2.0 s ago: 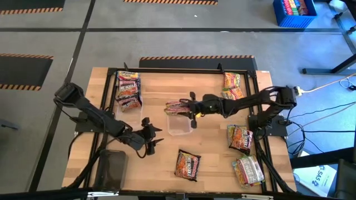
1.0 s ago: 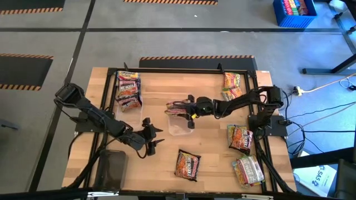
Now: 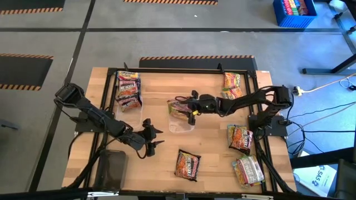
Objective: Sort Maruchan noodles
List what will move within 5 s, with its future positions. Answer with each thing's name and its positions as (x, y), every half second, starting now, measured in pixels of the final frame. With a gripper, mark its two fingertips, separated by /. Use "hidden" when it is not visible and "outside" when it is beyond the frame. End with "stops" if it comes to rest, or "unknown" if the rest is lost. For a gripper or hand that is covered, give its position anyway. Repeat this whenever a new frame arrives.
black and orange noodle packet: (187, 165) (187, 165) (187, 165) (187, 165) (184, 165) (184, 165) (183, 164) (182, 164) (180, 162) (178, 160) (179, 159)
robot's left gripper: (163, 133)/(164, 141) (164, 133)/(165, 141) (164, 140)/(164, 148) (168, 146)/(168, 154) (171, 147)/(171, 154) (172, 148)/(172, 155) (172, 148)/(172, 156) (171, 153)/(171, 160) (172, 148)/(172, 156) (171, 151)/(171, 159) (169, 154)/(168, 162)
robot's right gripper: (178, 111)/(179, 104) (196, 117)/(197, 110) (204, 148)/(202, 140) (204, 162)/(203, 154) (192, 147)/(194, 139) (199, 166)/(198, 158) (188, 149)/(190, 141) (195, 168)/(193, 160) (195, 174)/(193, 166) (191, 153)/(192, 145) (193, 154)/(194, 147)

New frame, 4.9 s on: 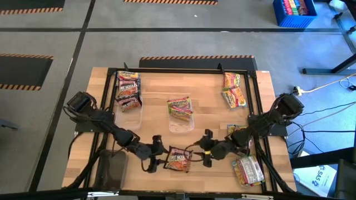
black and orange noodle packet: (179, 159) (179, 159) (179, 159) (180, 159) (181, 159) (181, 160) (180, 160) (176, 154) (172, 150) (169, 148) (166, 147)
robot's left gripper: (170, 154)/(169, 162) (167, 152)/(167, 160) (169, 150)/(169, 157) (170, 148)/(171, 156) (173, 149)/(173, 157) (173, 149)/(173, 156) (169, 149)/(169, 157) (172, 144)/(172, 154) (172, 145)/(171, 155) (171, 147)/(171, 152) (165, 143)/(164, 147)
robot's right gripper: (193, 153)/(194, 145) (194, 163)/(196, 153) (190, 162)/(195, 154) (184, 161)/(189, 154) (182, 158)/(185, 151) (182, 157)/(183, 153) (183, 157)/(183, 154) (178, 153)/(178, 149) (175, 151)/(175, 147) (175, 152)/(175, 147) (177, 158)/(177, 147)

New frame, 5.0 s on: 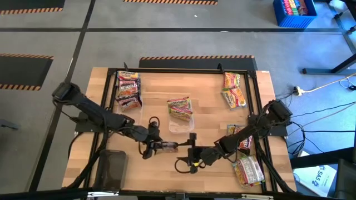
black and orange noodle packet: (166, 147) (149, 131) (139, 114) (134, 106) (133, 105) (131, 104) (132, 103) stops
robot's left gripper: (165, 143)/(164, 147) (146, 127)/(146, 132) (137, 109)/(138, 113) (130, 105)/(131, 109) (129, 103)/(130, 107) (129, 102)/(130, 106) (131, 102)/(132, 106) (132, 103)/(133, 107) (133, 102)/(134, 106) (133, 100)/(135, 104) (130, 100)/(133, 105)

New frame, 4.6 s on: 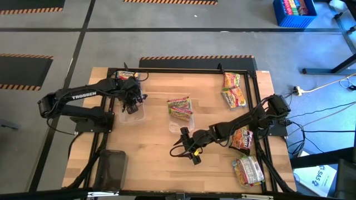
robot's left gripper: (133, 100)/(134, 103) (130, 99)/(133, 105) (126, 95)/(129, 101) (128, 94)/(131, 100) (138, 95)/(140, 101) (154, 112)/(154, 118) (160, 128)/(159, 136) (161, 134)/(161, 142) (161, 134)/(161, 142) (160, 133)/(159, 141) (158, 133)/(158, 140)
robot's right gripper: (178, 156)/(174, 146) (178, 158)/(174, 148) (178, 158)/(174, 148) (178, 158)/(174, 148) (179, 156)/(176, 146) (206, 151)/(204, 141) (230, 141)/(233, 132) (231, 149)/(236, 140) (230, 149)/(235, 141) (231, 148)/(236, 140) (231, 152)/(236, 144)

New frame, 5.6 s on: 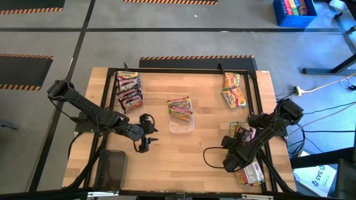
black and orange noodle packet: (244, 136) (244, 135) (221, 142) (191, 150) (191, 150) (191, 150) (191, 150) (190, 150) (188, 150) stops
robot's left gripper: (158, 132)/(158, 139) (158, 132)/(158, 139) (158, 131)/(158, 139) (158, 131)/(158, 139) (163, 135)/(163, 143) (172, 142)/(171, 150) (175, 146)/(175, 153) stops
robot's right gripper: (232, 144)/(236, 136) (236, 140)/(236, 140) (220, 142)/(220, 142) (203, 159)/(203, 159) (203, 148)/(206, 140) (201, 150)/(204, 142) (198, 149)/(202, 143) (195, 151)/(199, 146) (191, 150)/(195, 145) (190, 151)/(194, 146) (188, 151)/(191, 146)

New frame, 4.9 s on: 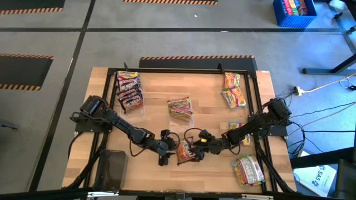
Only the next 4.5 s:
black and orange noodle packet: (186, 151) (184, 152) (185, 150) (185, 149) (184, 148) (181, 148) (179, 149) (178, 148) (176, 147) (175, 146)
robot's left gripper: (175, 146)/(175, 153) (175, 146)/(175, 153) (176, 146)/(176, 153) (176, 147)/(176, 154) (169, 150)/(169, 157) (167, 145)/(167, 153) (174, 139)/(174, 149) (177, 140)/(175, 151) stops
robot's right gripper: (189, 150)/(192, 145) (183, 152)/(186, 146) (182, 150)/(184, 144) (184, 149)/(185, 145) (184, 150)/(185, 146) (180, 151)/(181, 146) (181, 153)/(181, 148) (180, 150)/(180, 145) (179, 149)/(179, 144) (176, 149)/(176, 144)

